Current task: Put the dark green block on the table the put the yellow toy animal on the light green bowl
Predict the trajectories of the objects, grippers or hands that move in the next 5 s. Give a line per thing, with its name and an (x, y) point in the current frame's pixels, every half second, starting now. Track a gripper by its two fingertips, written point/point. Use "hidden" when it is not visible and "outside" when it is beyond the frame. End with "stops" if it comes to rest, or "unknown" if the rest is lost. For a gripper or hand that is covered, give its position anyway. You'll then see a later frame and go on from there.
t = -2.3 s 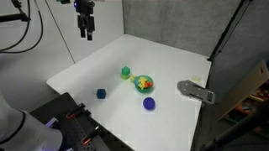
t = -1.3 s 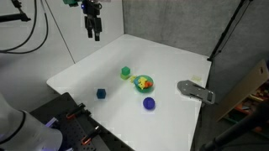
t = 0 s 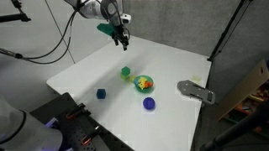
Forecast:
dark green block: (126, 71) (126, 71) (126, 71) (126, 71) (126, 71) (126, 71) (126, 71) (125, 68) (119, 68) (114, 75) (112, 80)
gripper: (125, 50)/(118, 46) (125, 58)/(117, 53) (125, 62)/(117, 57) (126, 67)/(119, 63) (127, 69)/(120, 65) (128, 71)/(121, 67) (128, 72)/(122, 70) (127, 69)/(124, 67) (121, 69)/(117, 67) (116, 76)/(112, 74) (113, 82)/(109, 79)

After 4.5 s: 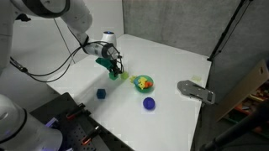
dark green block: (113, 75) (112, 80) (116, 82) (126, 81) (134, 79) (134, 77) (129, 80) (126, 88) (128, 94) (130, 95) (130, 95)
gripper: (116, 77)/(112, 74) (113, 82)/(109, 80) (115, 84)/(112, 81) (127, 83)/(124, 80) (138, 80)/(134, 77) (137, 79)/(133, 75) (129, 81)/(126, 77) (127, 90)/(124, 86) (131, 95)/(125, 89) (137, 88)/(131, 82) (145, 84)/(139, 77)

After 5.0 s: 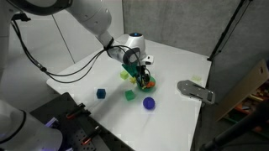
yellow toy animal: (144, 83) (144, 83) (143, 83) (143, 83) (143, 83) (142, 76) (131, 68) (126, 68) (124, 69) (123, 70) (121, 70)
gripper: (145, 84)/(139, 77) (148, 84)/(142, 77) (148, 84)/(142, 78) (147, 85)/(142, 80) (147, 84)/(143, 80) (146, 77)/(142, 73) (133, 70)/(130, 67) (128, 70)/(124, 66) (128, 69)/(124, 66) (126, 70)/(122, 67) (124, 71)/(120, 68)

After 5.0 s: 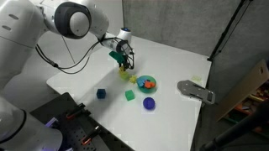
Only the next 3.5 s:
yellow toy animal: (121, 70) (122, 71) (123, 72) (123, 74) (122, 75) (118, 79) (113, 82) (113, 82)
gripper: (124, 71)/(120, 68) (125, 72)/(121, 69) (126, 72)/(122, 69) (126, 74)/(122, 71) (127, 74)/(122, 71) (128, 73)/(122, 68) (130, 67)/(123, 63) (126, 63)/(119, 59)

